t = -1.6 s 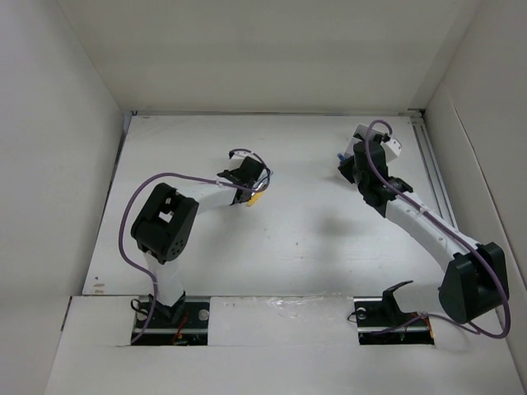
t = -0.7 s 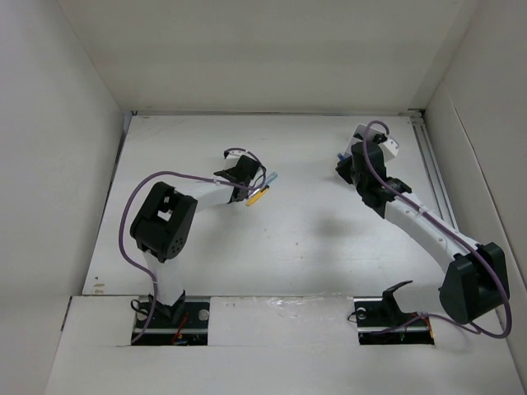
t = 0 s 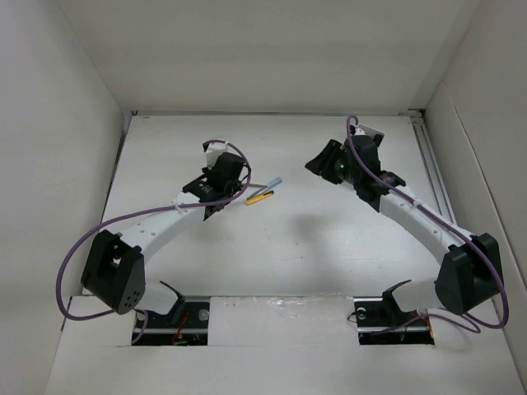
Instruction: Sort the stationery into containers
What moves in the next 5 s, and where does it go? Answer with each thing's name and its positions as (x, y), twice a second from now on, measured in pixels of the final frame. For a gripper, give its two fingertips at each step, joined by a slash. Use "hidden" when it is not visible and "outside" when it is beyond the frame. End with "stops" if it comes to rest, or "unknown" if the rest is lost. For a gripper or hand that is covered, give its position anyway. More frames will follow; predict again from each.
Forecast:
black-handled scissors: (243, 184) (250, 190) (252, 199) (239, 218) (236, 222) stops
left gripper: (231, 180)/(235, 184) (236, 184)/(236, 187) (237, 187)/(237, 192) (228, 193)/(236, 201) (204, 170)/(202, 189) (208, 171)/(205, 191) (209, 172)/(207, 192) stops
right gripper: (306, 166)/(332, 140) (281, 171)/(303, 139) (262, 178)/(280, 141) (254, 191)/(267, 156) (229, 209)/(232, 177) (225, 210)/(221, 182) (225, 210)/(220, 181) (227, 210)/(222, 185) (235, 213)/(230, 190) (228, 209)/(224, 181) (227, 214)/(222, 193)

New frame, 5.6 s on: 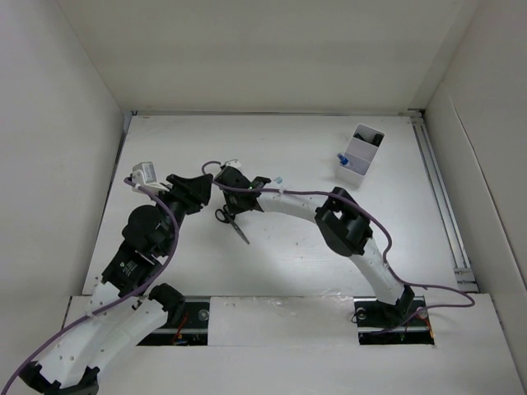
black-handled scissors: (231, 223) (236, 222) (323, 153) hidden hidden hidden hidden hidden hidden hidden hidden
left gripper: (212, 174)/(210, 194) (214, 179)/(212, 198) (238, 187)/(235, 204) (256, 192)/(250, 208) (265, 197)/(257, 211) (267, 198)/(258, 211) (267, 198)/(258, 211) (266, 198)/(257, 211) (262, 198)/(254, 211) (257, 189)/(257, 200) (257, 179)/(265, 184)
right gripper: (230, 216)/(227, 207) (239, 214)/(237, 206) (327, 143)/(330, 144) (360, 133)/(364, 136) (360, 144)/(365, 147) (358, 149)/(363, 151) (356, 152)/(361, 154) (348, 155)/(357, 154) (337, 155)/(350, 149) (334, 176)/(342, 161) (326, 183)/(339, 169)

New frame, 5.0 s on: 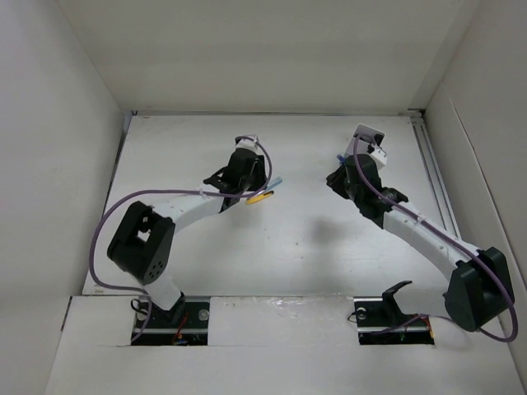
light blue utility knife: (266, 187) (266, 187) (266, 187) (266, 187) (267, 188) (267, 188) (264, 183) hidden (268, 170) (280, 176) (282, 175)
left gripper: (257, 178)/(265, 183) (254, 186)/(268, 191) (254, 187)/(268, 192) (255, 189)/(268, 194) (257, 190)/(269, 195) (258, 189)/(269, 194) (259, 191)/(265, 193) (257, 185)/(262, 186) (262, 179)/(267, 180) (273, 183)/(278, 186) (275, 182)/(281, 185)
right gripper: (327, 183)/(338, 169) (321, 186)/(339, 169) (319, 187)/(339, 168) (317, 188)/(339, 168) (316, 191)/(337, 168) (314, 192)/(336, 168) (314, 191)/(336, 167) (305, 190)/(330, 164) (294, 183)/(325, 157) (279, 175)/(304, 150) (281, 171)/(291, 164)

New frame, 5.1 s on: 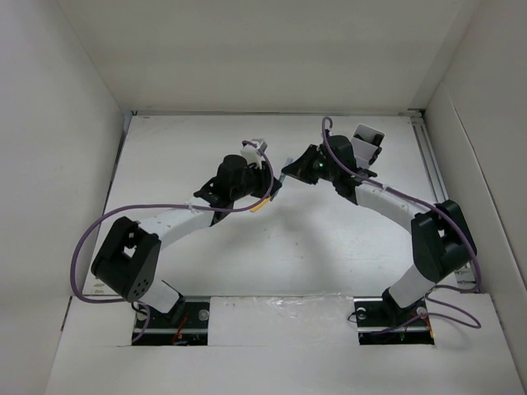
light blue utility knife: (282, 175) (337, 151) hidden hidden hidden hidden hidden hidden hidden hidden (369, 155)
yellow utility knife: (263, 202) (263, 202) (263, 202) (263, 202) (263, 202) (263, 202) (263, 202) (263, 202) (263, 202) hidden (271, 190)
left gripper: (276, 182)/(282, 185) (274, 165)/(288, 186) (273, 164)/(286, 186) (272, 163)/(282, 187) (271, 163)/(277, 192) (268, 166)/(275, 194) (265, 172)/(274, 195) (257, 192)/(269, 205) (257, 201)/(266, 209) (260, 205)/(265, 209) (267, 198)/(272, 201)
right gripper: (282, 170)/(288, 167) (343, 146)/(346, 141) (367, 142)/(371, 138) (362, 142)/(367, 139) (354, 147)/(361, 143) (355, 148)/(361, 139) (332, 163)/(347, 149) (319, 166)/(341, 145) (315, 166)/(340, 142) (310, 167)/(336, 142) (298, 173)/(321, 148)

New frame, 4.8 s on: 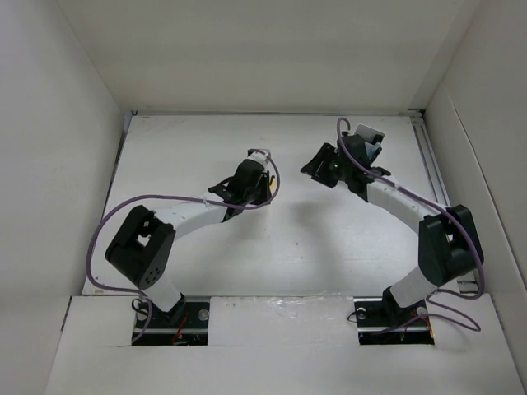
yellow utility knife: (270, 188) (273, 192) (276, 196) (278, 196) (308, 169) (346, 145) hidden hidden hidden hidden hidden
left gripper: (266, 197)/(271, 200) (269, 199)/(274, 202) (271, 201)/(277, 203) (275, 200)/(282, 204) (273, 186)/(287, 202) (272, 178)/(290, 201) (270, 178)/(289, 200) (264, 178)/(285, 198) (254, 180)/(278, 197) (241, 181)/(270, 193) (233, 182)/(264, 192)
right gripper: (301, 171)/(326, 144) (293, 177)/(312, 156) (285, 182)/(298, 167) (278, 186)/(282, 182) (312, 160)/(315, 156) (350, 141)/(353, 136) (364, 140)/(368, 136) (359, 144)/(364, 139) (356, 147)/(362, 138) (328, 167)/(346, 153) (312, 199)/(335, 176)

